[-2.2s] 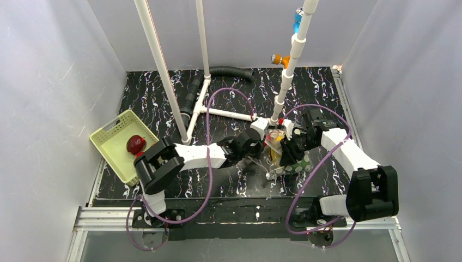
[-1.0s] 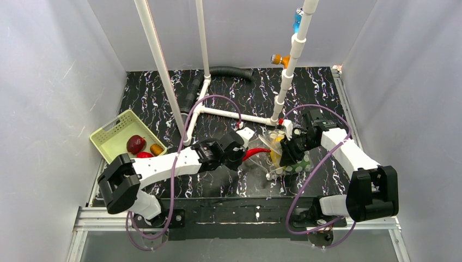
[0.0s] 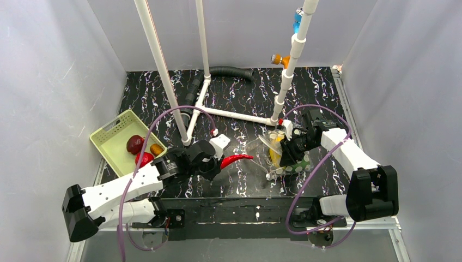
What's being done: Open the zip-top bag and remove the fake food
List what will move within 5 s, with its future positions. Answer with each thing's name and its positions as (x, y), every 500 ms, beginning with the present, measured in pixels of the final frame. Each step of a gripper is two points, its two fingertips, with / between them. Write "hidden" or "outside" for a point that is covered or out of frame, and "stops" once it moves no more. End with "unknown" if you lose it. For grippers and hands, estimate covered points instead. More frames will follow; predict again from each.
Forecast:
red chili pepper: (235, 159) (222, 159) (203, 156) (187, 149) (178, 140) (173, 132) (164, 128) (152, 127) hidden hidden (120, 162)
robot's left gripper: (217, 168)/(219, 170) (207, 170)/(210, 172) (186, 172)/(189, 173) (173, 168)/(176, 168) (168, 160)/(172, 160) (164, 153)/(167, 152) (157, 150)/(161, 149) (146, 151)/(150, 149) (127, 160)/(133, 153) (125, 163)/(140, 145) (150, 152)/(167, 140)

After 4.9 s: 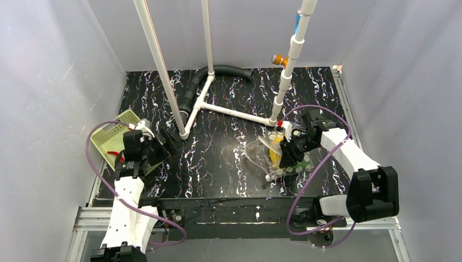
robot's left gripper: (166, 154)/(182, 145) (189, 164)/(205, 161) (215, 173)/(230, 176) (233, 168)/(247, 170) (242, 172)/(257, 173) (246, 171)/(261, 173) (251, 171)/(265, 172) stops
robot's right gripper: (280, 166)/(281, 163) (278, 168)/(279, 165) (277, 173)/(277, 169) (277, 174)/(278, 169) (280, 172)/(281, 165) (282, 170)/(284, 162) (282, 169)/(284, 162) (282, 169)/(284, 161) (283, 166)/(285, 159) (287, 159)/(290, 152) (290, 152)/(294, 146)

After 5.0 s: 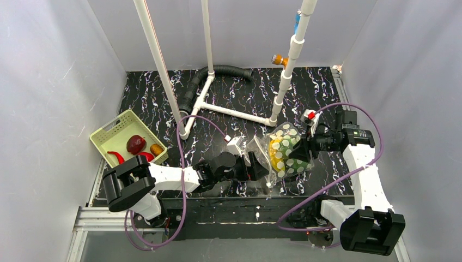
yellow bananas: (276, 153) (275, 153) (274, 153) (273, 153) (272, 153) (272, 153) (273, 153) (273, 152) (274, 150) (269, 153) (264, 157)
robot's left gripper: (254, 171)/(269, 171) (253, 169)/(267, 170) (258, 158)/(269, 158) (261, 162)/(271, 162) (261, 162)/(268, 161) (262, 159)/(273, 159) (263, 160)/(274, 160) (263, 158)/(277, 158) (264, 157)/(275, 157) (255, 161)/(267, 163) (251, 164)/(262, 168)
robot's right gripper: (289, 154)/(293, 148) (292, 149)/(297, 143) (295, 145)/(301, 141) (295, 147)/(302, 144) (294, 148)/(301, 145) (294, 148)/(301, 145) (293, 149)/(299, 146) (292, 149)/(298, 146) stops

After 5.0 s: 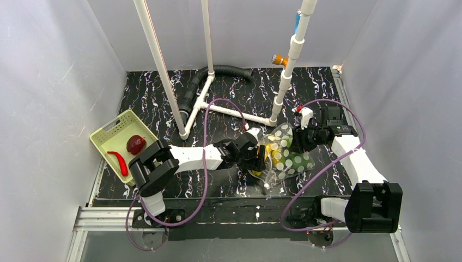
yellow bananas: (264, 157) (261, 156) (260, 148) (263, 149) (263, 149) (264, 147) (262, 146) (259, 144) (255, 151) (250, 156) (248, 159)
green fake vegetable: (291, 159) (288, 161) (286, 161) (285, 161) (285, 161) (286, 161) (286, 161) (285, 161) (284, 161) stops
robot's left gripper: (252, 164)/(264, 167) (251, 161)/(263, 165) (252, 158)/(263, 158) (256, 159)/(266, 158) (254, 160)/(264, 157) (256, 158)/(267, 156) (254, 157)/(266, 155) (250, 155)/(261, 152) (246, 164)/(256, 162) (240, 170)/(250, 169) (237, 173)/(246, 173)
robot's right gripper: (290, 149)/(296, 146) (288, 150)/(293, 146) (280, 158)/(283, 152) (274, 167)/(277, 159) (266, 169)/(268, 160) (263, 160)/(268, 152) (265, 158)/(265, 158) (267, 159)/(267, 159) (269, 160)/(269, 160) stops

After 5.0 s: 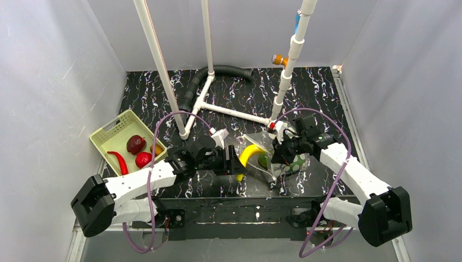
yellow bananas: (248, 159) (246, 162) (244, 169) (232, 168) (198, 161) (168, 150) (128, 140) hidden hidden (123, 151) (123, 151)
robot's left gripper: (237, 172)/(247, 172) (235, 176)/(244, 175) (232, 182)/(240, 182) (219, 179)/(227, 180) (186, 174)/(198, 173) (160, 165)/(174, 162) (139, 152)/(153, 145) (124, 154)/(135, 145) (122, 161)/(139, 145) (131, 154)/(148, 138) (154, 153)/(170, 140)

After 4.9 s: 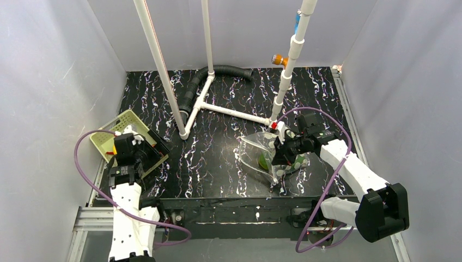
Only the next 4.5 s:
robot's left gripper: (157, 159)/(173, 145) (184, 166)/(197, 159) (200, 166)/(210, 163) (221, 172)/(234, 177) (238, 166)/(251, 176) (246, 160)/(259, 173) (249, 158)/(261, 171) (252, 154)/(263, 168) (257, 156)/(265, 167) (259, 158)/(268, 169)

